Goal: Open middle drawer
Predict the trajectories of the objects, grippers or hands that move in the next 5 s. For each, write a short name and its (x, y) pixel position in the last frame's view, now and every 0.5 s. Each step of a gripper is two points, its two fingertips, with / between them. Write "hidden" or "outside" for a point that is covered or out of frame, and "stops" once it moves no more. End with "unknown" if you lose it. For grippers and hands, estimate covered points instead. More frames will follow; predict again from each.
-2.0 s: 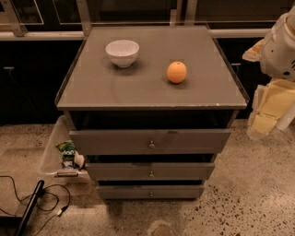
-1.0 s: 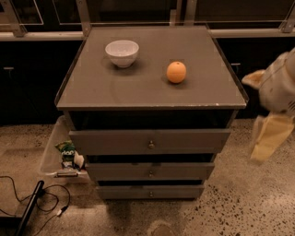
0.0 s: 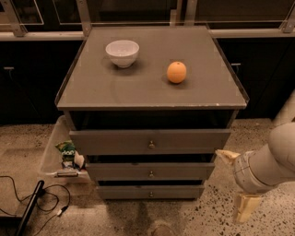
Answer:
robot gripper: (216, 152)/(239, 221) (213, 153)/(236, 221) (205, 159)/(225, 221) (198, 164)/(216, 221) (194, 166)/(210, 218) (191, 164)/(205, 214) (188, 159)/(198, 208) (184, 156)/(193, 202) (180, 154)/(187, 196) (179, 156)/(185, 193) (178, 160)/(181, 183)

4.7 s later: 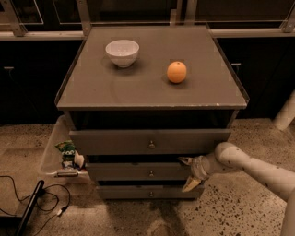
gray drawer with brass knob: (150, 168) (150, 170) (150, 172) (150, 174) (150, 175) (150, 176) stops
robot gripper: (178, 158)/(183, 191) (178, 161)/(180, 180) (178, 165)/(179, 179) (179, 169)/(180, 182) (179, 170)/(180, 183) (180, 172)/(183, 194) (182, 173)/(186, 200) (186, 181)/(189, 200) (189, 193)/(191, 200) (190, 197)/(191, 201) (186, 186)/(193, 205)

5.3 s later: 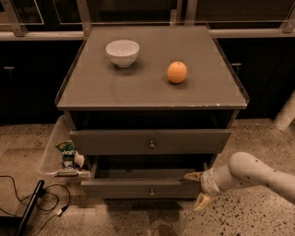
robot gripper: (184, 177)/(195, 210) (185, 166)/(201, 214) (183, 164)/(196, 211) (183, 165)/(195, 210) (183, 168)/(195, 211) (183, 174)/(189, 207) (183, 182)/(184, 200) (184, 181)/(185, 198) (184, 182)/(185, 197) (185, 183)/(186, 199) (187, 185)/(188, 201)

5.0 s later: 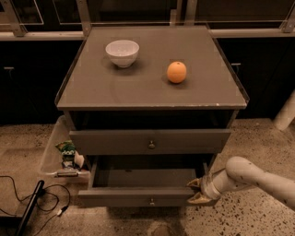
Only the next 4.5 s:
gray drawer with brass knob: (150, 183) (150, 184) (150, 186) (150, 187) (150, 186) (150, 187) (150, 187) stops
robot gripper: (187, 185)/(188, 201) (189, 188)/(189, 203) (189, 190)/(190, 206) (189, 192)/(190, 207) (189, 191)/(190, 206) (190, 192)/(191, 207) (191, 193)/(191, 208) (192, 196)/(193, 211) stops

